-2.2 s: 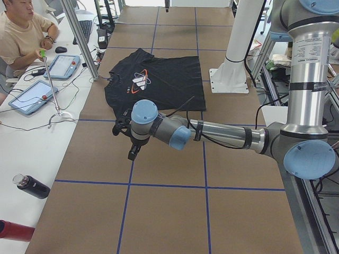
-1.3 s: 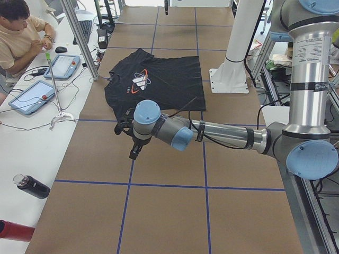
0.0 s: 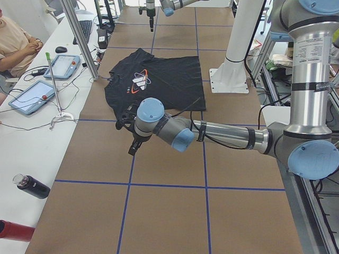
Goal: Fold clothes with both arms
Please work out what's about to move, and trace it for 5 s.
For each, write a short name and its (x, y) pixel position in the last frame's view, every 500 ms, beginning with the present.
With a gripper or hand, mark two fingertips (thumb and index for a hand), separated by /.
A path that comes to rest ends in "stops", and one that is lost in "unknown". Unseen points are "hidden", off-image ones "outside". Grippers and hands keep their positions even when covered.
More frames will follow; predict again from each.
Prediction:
robot's left gripper: (133, 150)/(143, 135) (133, 149)/(142, 134) (133, 149)/(143, 134) (134, 149)/(144, 134) (135, 148)/(145, 133) (135, 148)/(145, 133) (135, 149)/(145, 133) (135, 149)/(145, 134) (135, 148)/(145, 133) (134, 145)/(144, 130) (125, 130)/(134, 116)
robot's right gripper: (151, 36)/(152, 32) (149, 40)/(150, 37) (146, 46)/(147, 42) (140, 48)/(142, 44) (139, 49)/(141, 45) (140, 50)/(142, 47) (140, 49)/(140, 49) (135, 50)/(136, 50) (135, 59)/(135, 59) (134, 63)/(135, 63) (142, 61)/(146, 59)

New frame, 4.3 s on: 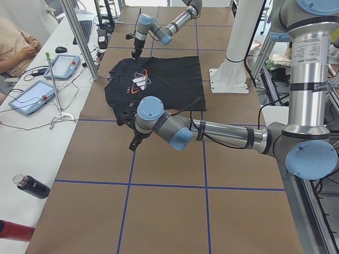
hand on the left: (33, 47)/(35, 49) (34, 48)/(37, 50) (34, 49)/(38, 51) (34, 48)/(38, 50) (35, 48)/(38, 50) (36, 48)/(39, 50) (32, 47)/(35, 48) (28, 46)/(32, 46) (24, 44)/(28, 45) (19, 41)/(22, 42) (13, 38)/(17, 39)
hand on the right: (33, 45)/(33, 49) (33, 46)/(34, 50) (33, 46)/(34, 50) (34, 46)/(34, 50) (34, 46)/(36, 50) (35, 45)/(37, 48) (31, 43)/(34, 47) (27, 42)/(30, 45) (23, 40)/(27, 44) (19, 38)/(21, 42) (15, 36)/(15, 40)
robot's left gripper: (135, 147)/(144, 132) (128, 133)/(138, 119) (121, 122)/(128, 109) (124, 123)/(130, 112) (124, 123)/(126, 116) (121, 124)/(123, 117) (121, 125)/(122, 118) (122, 126)/(123, 120) (122, 122)/(122, 122) (121, 109)/(121, 109) (124, 93)/(124, 93)
robot's right gripper: (135, 62)/(135, 62) (138, 63)/(141, 61) (152, 53)/(156, 52) (157, 48)/(161, 48) (158, 49)/(161, 48) (158, 50)/(162, 49) stops

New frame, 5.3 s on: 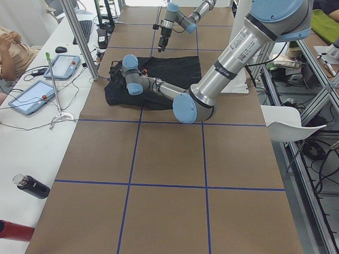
robot's left gripper: (126, 84)/(126, 84) (128, 82)/(128, 82) (134, 82)/(133, 71) (139, 80)/(139, 67) (143, 78)/(142, 65) (145, 77)/(144, 63) (145, 77)/(144, 64) (145, 78)/(144, 64) (145, 78)/(145, 64) (154, 84)/(152, 71) (175, 101)/(171, 88)
robot's right gripper: (159, 52)/(163, 51) (159, 54)/(163, 52) (161, 54)/(165, 53) (175, 56)/(181, 54) (187, 58)/(193, 56) (191, 58)/(197, 55) (194, 58)/(199, 55) (195, 58)/(200, 56) (198, 57)/(198, 57) (200, 54)/(200, 54) (202, 50)/(202, 50)

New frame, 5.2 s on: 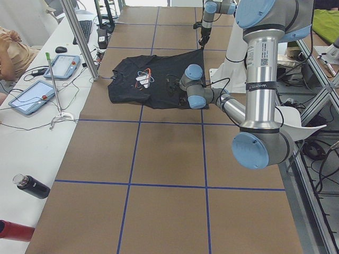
robot's left gripper: (181, 104)/(177, 92) (198, 106)/(192, 96) (207, 108)/(201, 100) (208, 109)/(203, 102) (208, 108)/(205, 105) (209, 108)/(206, 105) (208, 107)/(207, 106) (210, 99)/(210, 99) (214, 87)/(214, 87) (211, 77)/(211, 77) (195, 75)/(195, 75)
robot's right gripper: (202, 50)/(202, 50) (202, 50)/(202, 50) (202, 50)/(202, 50) (202, 50)/(202, 50) (202, 50)/(202, 50) (202, 50)/(202, 49) (202, 50)/(202, 49) (202, 49)/(202, 49) (205, 45)/(205, 45) (202, 39)/(202, 39) (191, 38)/(191, 38)

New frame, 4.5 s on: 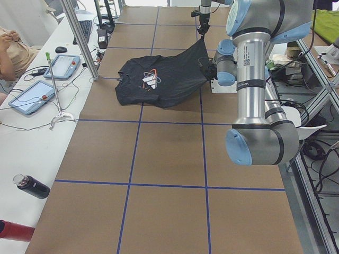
black t-shirt: (163, 77) (158, 79) (154, 79) (150, 80) (147, 80) (144, 80) stops
robot's left gripper: (212, 77)/(211, 77) (196, 75)/(196, 75) (171, 83)/(171, 82) (155, 86)/(155, 86) (142, 87)/(142, 87) (136, 91)/(136, 91) (131, 94)/(131, 94) (128, 95)/(128, 95) (122, 101)/(122, 100) (118, 102)/(116, 96) (118, 98)/(117, 91)
robot's right gripper: (202, 39)/(202, 39) (192, 38)/(192, 38) (176, 35)/(176, 35) (164, 33)/(164, 33) (153, 35)/(153, 35) (142, 38)/(142, 38) (136, 42)/(136, 42) (135, 45)/(135, 45) (132, 46)/(133, 46) (129, 46)/(137, 44) (149, 45)/(157, 44)

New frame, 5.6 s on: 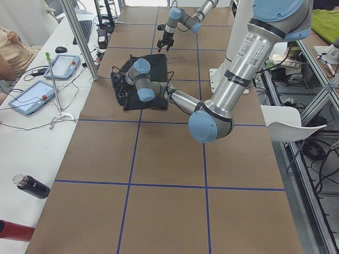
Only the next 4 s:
black t-shirt: (144, 83) (144, 83) (144, 83) (147, 80) (152, 76) (159, 74) (167, 73) (170, 73) (173, 73)
robot's left gripper: (119, 96)/(117, 90) (119, 96)/(117, 89) (119, 96)/(118, 89) (119, 96)/(118, 89) (119, 96)/(118, 89) (120, 93)/(119, 86) (125, 88)/(124, 81) (145, 85)/(142, 78) (164, 93)/(160, 87)
robot's right gripper: (160, 52)/(167, 51) (160, 56)/(167, 55) (161, 57)/(166, 56) (164, 55)/(164, 55) (170, 48)/(170, 48) (192, 51)/(192, 51) (212, 54)/(214, 53) (201, 51)/(206, 48) (175, 45)/(182, 44)

